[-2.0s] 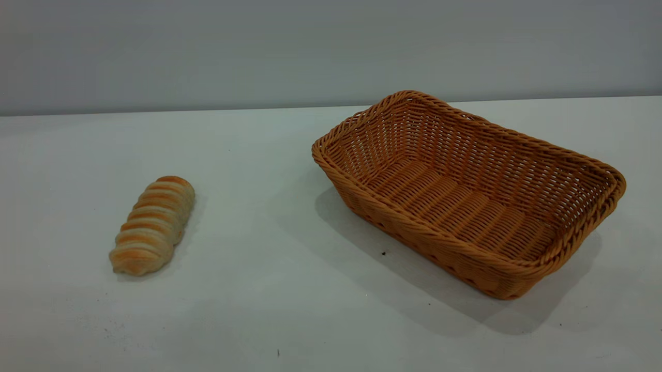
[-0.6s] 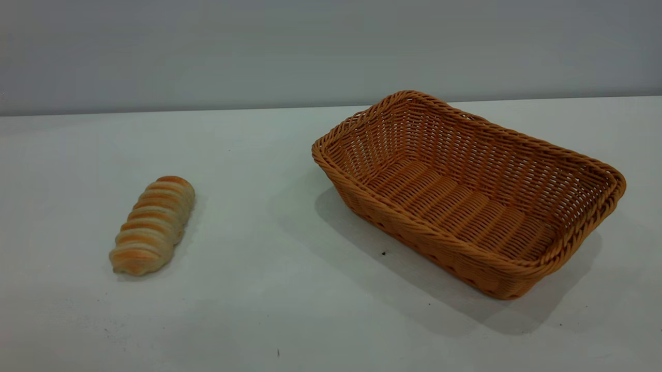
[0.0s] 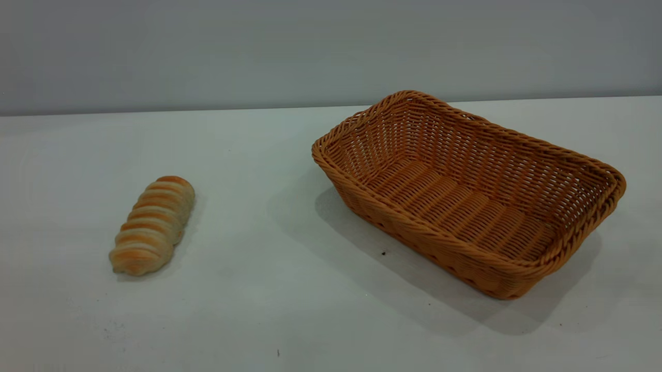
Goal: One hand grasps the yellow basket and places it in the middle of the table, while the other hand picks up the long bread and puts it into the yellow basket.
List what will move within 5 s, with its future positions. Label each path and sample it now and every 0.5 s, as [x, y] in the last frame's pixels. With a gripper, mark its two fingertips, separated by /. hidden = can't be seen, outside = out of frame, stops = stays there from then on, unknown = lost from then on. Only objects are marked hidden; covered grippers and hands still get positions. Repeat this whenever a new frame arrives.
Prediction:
woven wicker basket: [468, 194] [467, 194] [462, 193] [456, 193] [426, 185] [325, 186] [311, 203] [306, 209] stops
robot's left gripper: outside outside outside outside outside outside outside outside outside [50, 229]/[97, 220] [111, 247]/[149, 242]
robot's right gripper: outside outside [603, 207]/[652, 224] [554, 226]/[595, 245] [537, 217]/[544, 221] [430, 184]/[436, 186] [425, 171]/[460, 185] [547, 97]/[585, 106] [620, 70]/outside [648, 78]/outside [645, 79]/outside

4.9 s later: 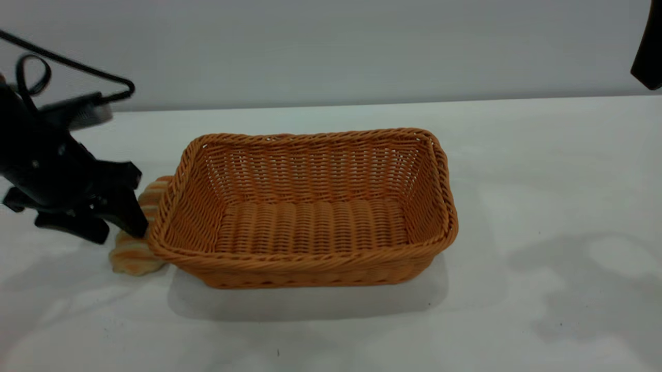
long ridged bread: [153, 225] [151, 218] [164, 72] [228, 155] [272, 212] stops
robot's left gripper: [106, 237]/[144, 231] [127, 237]/[131, 237] [147, 95]/[151, 95] [237, 159]/[255, 162] [88, 70]/[130, 67] outside outside outside outside outside outside
robot's right gripper: [645, 79]/outside [645, 79]/outside [643, 77]/outside [642, 77]/outside outside outside outside outside outside outside outside

